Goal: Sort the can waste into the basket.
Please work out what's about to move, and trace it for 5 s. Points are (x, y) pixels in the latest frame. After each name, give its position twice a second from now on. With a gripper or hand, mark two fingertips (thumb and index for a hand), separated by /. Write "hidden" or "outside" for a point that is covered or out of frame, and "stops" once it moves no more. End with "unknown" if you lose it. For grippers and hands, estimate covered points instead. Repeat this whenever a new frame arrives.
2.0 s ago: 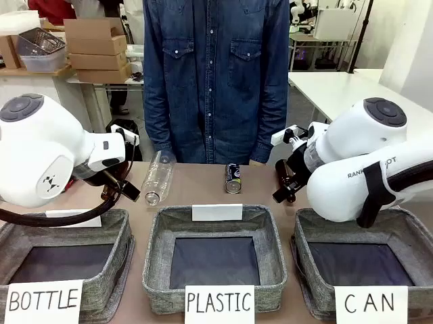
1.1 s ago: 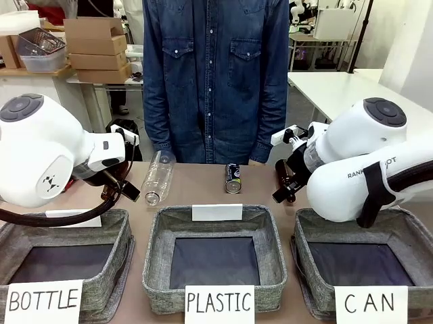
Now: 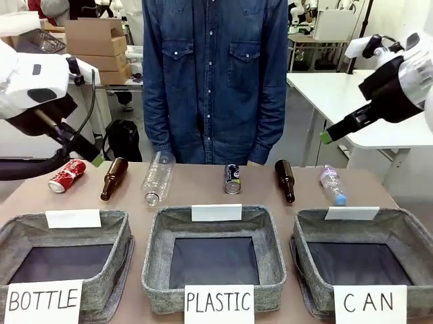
brown glass bottle: (286, 180) (286, 180) (286, 180) (286, 180) (286, 180) (282, 175) (262, 141) (226, 73) (201, 47) (149, 78) (69, 205)
hand on the left: outside outside outside outside outside outside outside (191, 122)/(192, 134) (190, 40)/(195, 68) (166, 75)/(155, 93) (86, 204)/(55, 218)
hand on the right: (248, 171)/(253, 178) (248, 171)/(253, 178) (248, 171)/(253, 178) (253, 169)/(260, 177) (268, 165)/(278, 173) (273, 161)/(288, 170) (257, 135)/(268, 143) (229, 76)/(220, 83) (218, 65)/(202, 74) (232, 126)/(225, 137) (253, 166)/(258, 172)
robot's left gripper: (98, 161)/(73, 142) (70, 178)/(67, 176) (31, 110)/(50, 138) (32, 116)/(51, 143) (38, 125)/(50, 149) (74, 145)/(58, 144) (74, 130)/(52, 127) (64, 148)/(41, 145) (76, 161)/(56, 162) (83, 170)/(63, 171) (39, 135)/(19, 137)
robot's right gripper: (352, 124)/(325, 137) (360, 137)/(350, 121) (366, 160)/(364, 125) (369, 161)/(368, 125) stops

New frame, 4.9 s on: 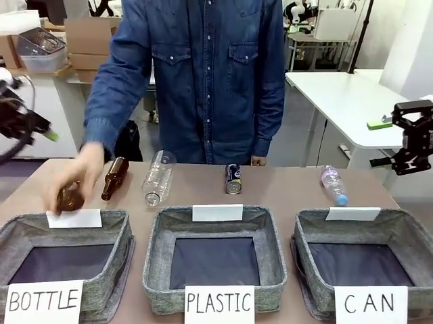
crushed red can: hidden (74, 175) (74, 175) (74, 175) (74, 175) (74, 175) (74, 175) (71, 162) (68, 145) (45, 129) (8, 132)
brown glass bottle: (70, 196) (64, 242) (49, 263) (42, 264) (46, 263) (46, 263) (43, 264) stops
large clear plastic bottle: (158, 178) (158, 178) (158, 178) (158, 178) (158, 178) (158, 178) (158, 178) (163, 166) (169, 152) (188, 104) (211, 50)
hand on the left: (87, 199)/(55, 213) (84, 221)/(51, 237) (139, 176)/(123, 185) outside outside outside outside outside outside (185, 93)/(179, 110) (190, 50)/(204, 65)
hand on the right: (253, 167)/(258, 173) (252, 165)/(257, 171) outside outside (245, 170)/(250, 177) outside outside outside outside outside outside
robot's left gripper: (55, 140)/(34, 143) outside outside (31, 135)/(29, 137) (81, 155)/(68, 151) (82, 174)/(65, 167) (82, 178)/(73, 175) (76, 175)/(75, 175) (77, 172)/(69, 170) (66, 118)/(59, 115) outside

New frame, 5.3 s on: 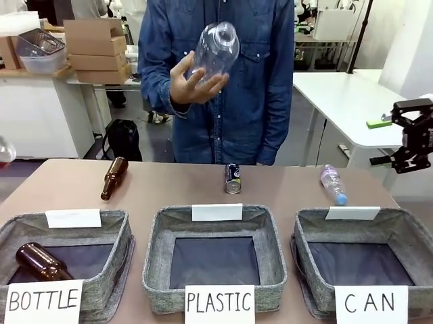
crushed red can: (0, 153) (58, 151) (84, 149) (3, 145) (46, 138) (226, 124) (344, 203) (362, 239) (357, 236) (360, 243) (358, 253)
brown glass bottle: (114, 178) (114, 178) (114, 178) (114, 178) (114, 178) (114, 178) (114, 178) (114, 178) (114, 178) (132, 166) (158, 148)
large clear plastic bottle: (213, 56) (211, 166) (210, 255) stops
hand on the left: (192, 53)/(204, 71) (185, 164)/(200, 176) (180, 243)/(196, 248) (183, 192)/(193, 193) (188, 158)/(182, 163) (170, 166)/(166, 172) outside outside (156, 168)/(145, 173) (145, 158)/(126, 164) (166, 139)/(150, 150)
hand on the right: outside outside (260, 168)/(265, 174) (259, 170)/(263, 176) (251, 170)/(256, 177) (244, 167)/(249, 173) outside outside outside outside outside
robot's left gripper: outside (13, 166)/(23, 153) (102, 163)/(110, 149) outside (31, 160)/(37, 147) (238, 133)/(241, 115) (366, 221)/(373, 202) (356, 265)/(362, 250) (358, 244)/(363, 230) (358, 251)/(370, 220) (354, 247)/(367, 212)
robot's right gripper: (371, 161)/(369, 126) (376, 161)/(374, 125) (404, 157)/(406, 119) (393, 159)/(394, 122) (394, 159)/(394, 121) (428, 157)/(430, 118) outside outside stops

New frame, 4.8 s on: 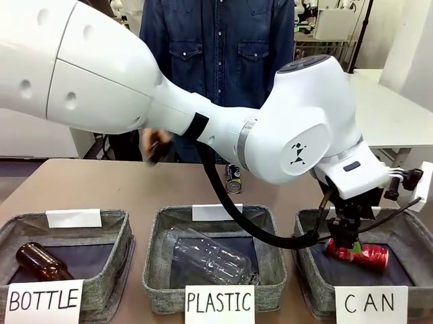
crushed red can: (357, 253) (361, 252) (365, 251) (369, 250) stops
brown glass bottle: (159, 148) (156, 148) (152, 149) (149, 149) (96, 227) (79, 256) (71, 255) stops
small plastic bottle with blue cap: hidden hidden hidden (334, 185) (334, 185) (334, 185) (334, 185) (334, 185) (334, 185) (331, 184) (325, 182)
hand on the left: (168, 138)/(150, 150) (164, 139)/(149, 150) (161, 139)/(147, 151) (157, 140)/(146, 151) (106, 214)/(95, 224) (110, 219)/(103, 233) (174, 142)/(170, 147) (170, 166)/(166, 173) outside outside outside
hand on the right: outside outside outside outside outside (256, 166)/(260, 173) (251, 170)/(256, 177) (246, 169)/(251, 176) (247, 170)/(252, 176) (257, 171)/(264, 176) (276, 172)/(288, 175)
robot's left gripper: (358, 248)/(369, 218) (347, 240)/(359, 206) (236, 184)/(259, 153) (61, 170)/(77, 147) outside outside outside (77, 171)/(74, 166) (116, 150)/(111, 162) (122, 156)/(116, 167) (120, 155)/(115, 166)
robot's right gripper: outside outside outside (377, 163)/(368, 129) (396, 164)/(389, 129) (395, 164)/(388, 129) (395, 164)/(388, 129) (395, 164)/(387, 129) (357, 154)/(354, 113) (361, 156)/(357, 116) (362, 156)/(358, 116)

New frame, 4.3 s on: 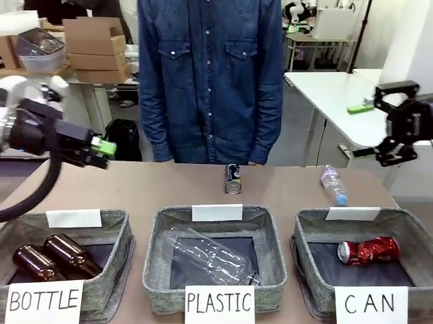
small plastic bottle with blue cap: (334, 185) (328, 183) (322, 181) (299, 166) (239, 104) (237, 109) (245, 199) (246, 250) (241, 248) stops
hand on the right: (249, 170)/(254, 177) (268, 172)/(278, 176) (288, 173)/(303, 175) (286, 164)/(304, 166) (238, 107)/(237, 113) (243, 105)/(236, 112) (237, 182)/(264, 198) (236, 210)/(264, 229) (250, 131)/(246, 149) (250, 164)/(256, 169) (250, 164)/(255, 170)
robot's left gripper: (111, 150)/(106, 162) (121, 155)/(116, 166) stops
robot's right gripper: (352, 153)/(349, 112) (362, 156)/(358, 116) (361, 156)/(356, 117) (323, 155)/(304, 130) outside (428, 178)/(418, 143) (384, 167)/(370, 138) outside (377, 167)/(365, 137) (389, 161)/(375, 131) (286, 167)/(261, 152)

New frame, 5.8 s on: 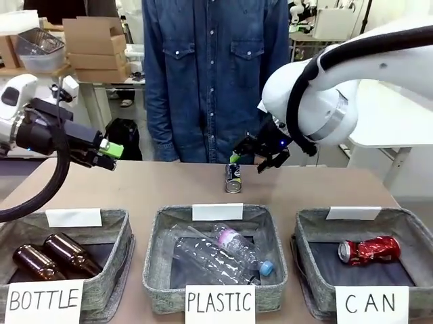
black soda can: (233, 178) (233, 178) (233, 178) (233, 178) (237, 176) (244, 174) (251, 171) (333, 214) (366, 231) (358, 234) (347, 271)
robot's right gripper: (258, 169)/(233, 159) (248, 172)/(224, 167) (245, 180)/(221, 176) (233, 180)/(230, 180) (239, 181)/(228, 179) (239, 181)/(228, 179) (256, 173)/(244, 172) (343, 233)/(339, 237) (367, 226)/(360, 229) (371, 222)/(355, 226) (372, 222)/(354, 226)

